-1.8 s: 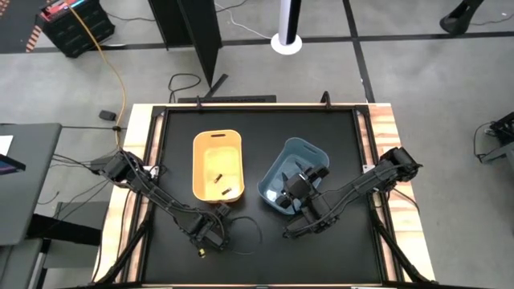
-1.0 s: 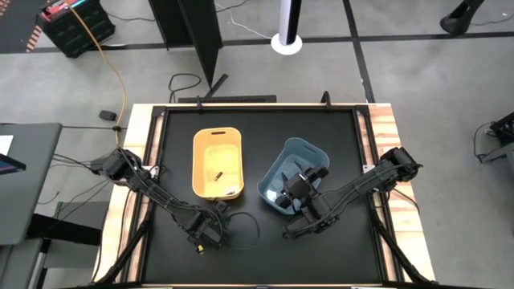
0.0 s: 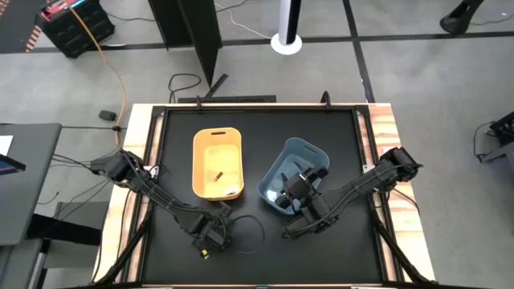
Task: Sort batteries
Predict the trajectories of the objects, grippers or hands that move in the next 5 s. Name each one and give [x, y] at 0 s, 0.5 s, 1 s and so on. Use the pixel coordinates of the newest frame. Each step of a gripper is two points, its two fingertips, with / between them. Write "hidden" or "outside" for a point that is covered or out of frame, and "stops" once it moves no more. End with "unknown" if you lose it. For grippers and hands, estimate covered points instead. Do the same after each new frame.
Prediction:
left gripper: [222, 205]/[219, 202] [224, 206]/[218, 202] [226, 205]/[219, 200] [233, 197]/[227, 193] [236, 193]/[230, 189] [235, 192]/[230, 188] [232, 190]/[229, 188] [229, 192]/[226, 189] [227, 199]/[222, 195] [225, 207]/[218, 201] [225, 208]/[219, 202]

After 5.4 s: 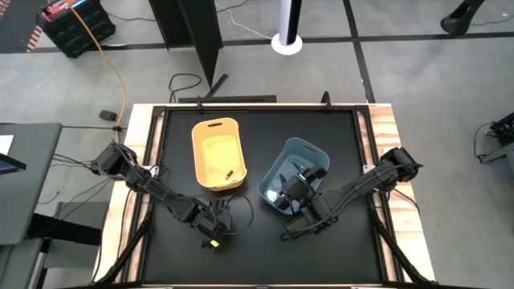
black and copper battery: hidden hidden hidden hidden hidden [223, 179] [226, 175] [227, 171] stops
left gripper: [226, 208]/[219, 202] [225, 207]/[219, 202] [224, 206]/[220, 203] [223, 205]/[221, 203] [220, 203]/[218, 200] [222, 186]/[221, 183] [222, 177]/[221, 169] [206, 164]/[206, 155] [197, 155]/[197, 150] [195, 156]/[193, 150] [193, 158]/[189, 150]
right gripper: [280, 173]/[292, 162] [280, 173]/[292, 162] [280, 173]/[292, 162] [280, 173]/[292, 162] [280, 173]/[292, 162] [280, 173]/[292, 162] [280, 173]/[292, 162] [267, 183]/[274, 171] [239, 185]/[244, 174] [228, 184]/[232, 176] [224, 185]/[227, 181]

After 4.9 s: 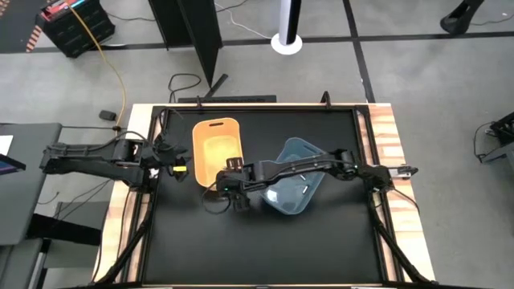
yellow plastic bin: [218, 154] [221, 163] [225, 175] [226, 182] stops
blue plastic bin: [293, 176] [293, 176] [293, 176] [293, 176] [293, 176] [293, 176] [293, 176] [292, 179] [284, 179] [278, 178] [277, 176]
black and copper battery: [227, 169] hidden hidden [237, 192] stops
left gripper: [193, 157]/[189, 149] [193, 160]/[189, 152] [193, 164]/[190, 156] [196, 169]/[193, 162] [198, 174]/[195, 165] stops
right gripper: [224, 185]/[227, 181] [226, 194]/[229, 191] [230, 206]/[232, 203] [234, 214]/[237, 209] [241, 215]/[243, 208] [259, 213]/[262, 206] [261, 205]/[263, 200] [265, 208]/[267, 204] [267, 212]/[269, 209] stops

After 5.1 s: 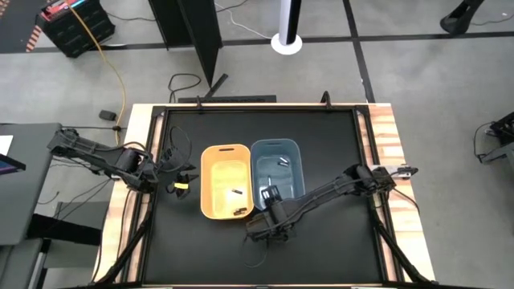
right gripper: [267, 214]/[271, 208] [268, 208]/[270, 200] [289, 186]/[289, 183] [306, 174]/[306, 172] [317, 167]/[317, 165] [320, 162]/[320, 160] stops

